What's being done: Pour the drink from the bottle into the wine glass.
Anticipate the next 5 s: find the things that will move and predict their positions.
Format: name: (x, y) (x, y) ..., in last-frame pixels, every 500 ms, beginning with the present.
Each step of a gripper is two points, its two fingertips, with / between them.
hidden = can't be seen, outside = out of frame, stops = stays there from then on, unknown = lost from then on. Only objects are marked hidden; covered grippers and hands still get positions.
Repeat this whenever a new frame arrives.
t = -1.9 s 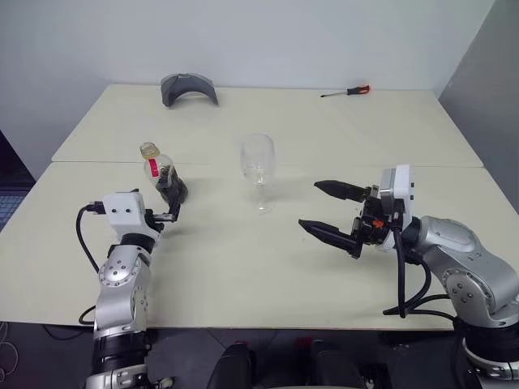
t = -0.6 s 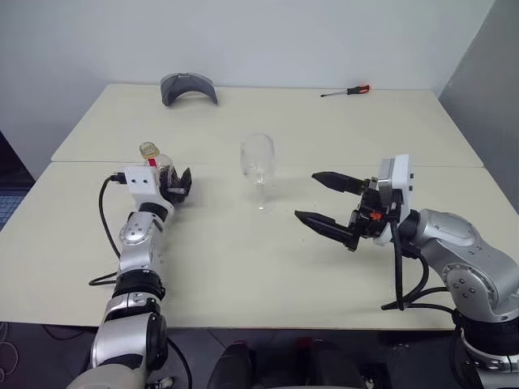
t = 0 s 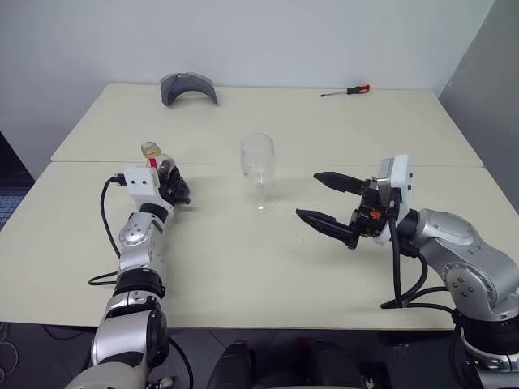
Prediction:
plastic drink bottle with red label: (165, 173) (192, 132) (225, 126) (220, 117) (217, 104) (209, 104) (203, 100) stops
left gripper: (157, 167)/(177, 167) (189, 126)/(208, 132) (225, 122)/(241, 132) (220, 114)/(236, 124) (220, 101)/(235, 112) (212, 100)/(224, 116) (210, 95)/(215, 112) (209, 92)/(209, 111) (210, 92)/(207, 111) stops
right gripper: (296, 210)/(313, 175) (288, 173)/(308, 142) (270, 156)/(293, 127) (266, 153)/(289, 125) (263, 150)/(286, 122) (261, 149)/(284, 121) (255, 148)/(280, 121) stops

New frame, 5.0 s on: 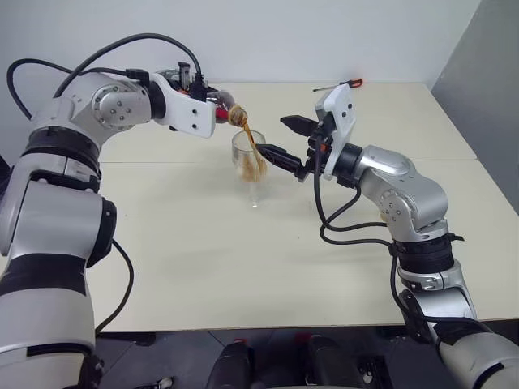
plastic drink bottle with red label: (202, 97) (200, 98) (197, 97) (196, 97) (196, 96) (199, 93) (204, 88) (201, 90) (179, 117) (159, 151) (161, 168)
left gripper: (212, 92)/(204, 110) (211, 92)/(201, 110) (208, 91)/(198, 110) (208, 89)/(197, 109) (207, 89)/(197, 108) (208, 85)/(203, 104) (209, 80)/(210, 100) (199, 84)/(211, 100) (174, 111)/(193, 118) (151, 144)/(175, 146) (152, 161)/(174, 162)
right gripper: (255, 145)/(280, 119) (255, 144)/(279, 118) (254, 144)/(278, 118) (254, 144)/(278, 118) (254, 144)/(278, 118) (254, 143)/(279, 118) (255, 143)/(279, 118) (263, 158)/(286, 130) (282, 197)/(301, 160) (294, 225)/(310, 182) (296, 222)/(312, 180)

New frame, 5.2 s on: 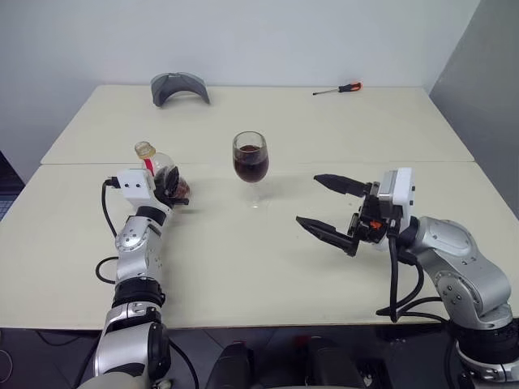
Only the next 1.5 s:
plastic drink bottle with red label: (164, 173) (169, 177) (174, 176) (174, 177)
left gripper: (154, 166)/(176, 166) (148, 176)/(185, 177) (151, 206)/(189, 207) (178, 228)/(218, 227)
right gripper: (296, 218)/(313, 177) (296, 212)/(316, 173) (316, 215)/(338, 185) (362, 215)/(397, 207)

